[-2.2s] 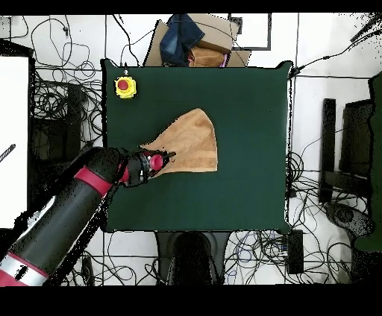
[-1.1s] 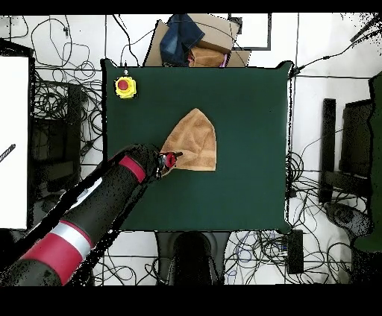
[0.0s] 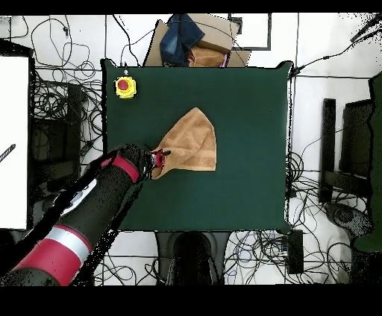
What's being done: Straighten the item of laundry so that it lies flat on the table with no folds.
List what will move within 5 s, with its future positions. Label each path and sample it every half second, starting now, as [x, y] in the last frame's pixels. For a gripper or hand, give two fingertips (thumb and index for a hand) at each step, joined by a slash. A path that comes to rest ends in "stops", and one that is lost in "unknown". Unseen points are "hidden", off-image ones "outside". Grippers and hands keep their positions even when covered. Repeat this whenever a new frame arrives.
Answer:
tan towel: [186, 146] [180, 145] [174, 145] [175, 145] [178, 145] [190, 153] [221, 176] [218, 186] [217, 207] [221, 210] [217, 209]
gripper: [167, 151]/[167, 151] [158, 150]/[158, 150] [156, 148]/[156, 148] [162, 153]/[162, 153] [167, 156]/[167, 156] [196, 167]/[196, 167] [225, 186]/[225, 186] [223, 203]/[223, 203] [224, 227]/[224, 227] [222, 230]/[222, 230] [213, 222]/[213, 222]

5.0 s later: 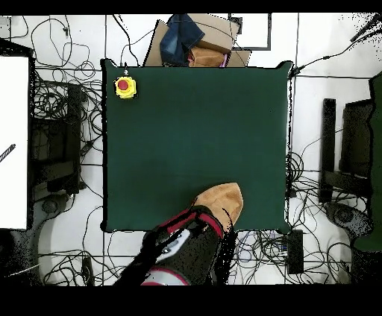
gripper: [213, 222]/[213, 222] [206, 213]/[206, 213] [202, 206]/[202, 206] [197, 202]/[197, 202] [194, 200]/[194, 200] [193, 198]/[193, 198] [194, 197]/[194, 197] [195, 198]/[195, 198] [195, 199]/[195, 199] [191, 196]/[191, 196] [200, 199]/[200, 199]

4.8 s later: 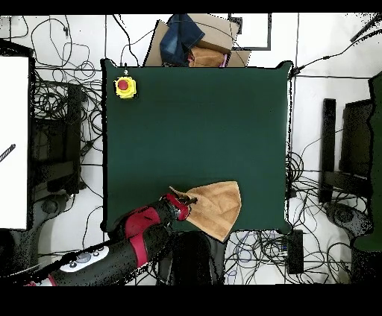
yellow plastic cup: hidden hidden hidden hidden hidden [301, 174] [306, 161] [310, 149] stops
gripper: [194, 197]/[194, 197] [201, 200]/[201, 200] [203, 200]/[203, 200] [198, 205]/[198, 205] [195, 211]/[195, 211] [196, 212]/[196, 212] [197, 212]/[197, 212] [194, 210]/[201, 214] [196, 209]/[203, 214] [198, 207]/[205, 212] [187, 202]/[195, 207]

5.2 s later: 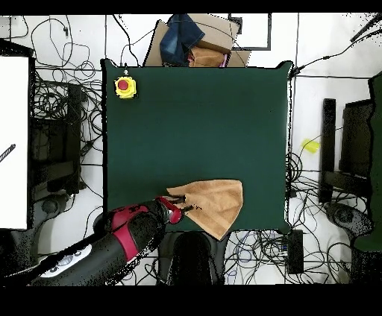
gripper: [184, 200]/[191, 204] [166, 197]/[173, 201] [162, 183]/[168, 186] [176, 174]/[182, 176] [185, 179]/[191, 181] [186, 177]/[192, 179] [179, 175]/[185, 177] [175, 176]/[180, 178] [173, 174]/[178, 176] stops

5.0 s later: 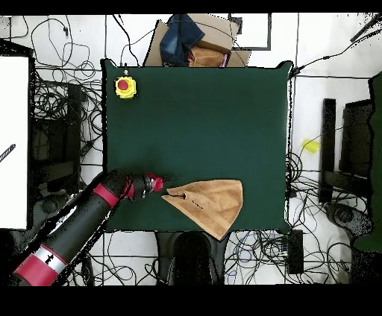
gripper: [171, 176]/[176, 178] [165, 179]/[170, 181] [160, 180]/[165, 182] [167, 184]/[172, 187] [186, 183]/[191, 186] [192, 181]/[196, 183] [180, 180]/[184, 181] [172, 179]/[176, 180] [176, 182]/[179, 183] [175, 183]/[179, 184] [171, 180]/[174, 181]

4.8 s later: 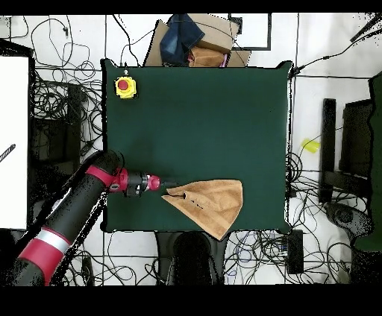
yellow plastic cup: [310, 146] [310, 146] [310, 146] [310, 146] [310, 146] [310, 146] [310, 144] [313, 131] hidden hidden hidden
human hand: outside outside outside outside [320, 81]/[311, 84] [323, 146]/[316, 150] [318, 145]/[312, 149] [318, 127]/[313, 134] outside outside outside
gripper: [173, 182]/[177, 182] [169, 180]/[172, 180] [168, 181]/[171, 181] [170, 184]/[173, 185] [166, 188]/[169, 189] [160, 194]/[164, 195] [162, 197]/[165, 198] [166, 200]/[170, 201] [173, 203]/[176, 204] [179, 206]/[182, 206] [173, 201]/[176, 202]

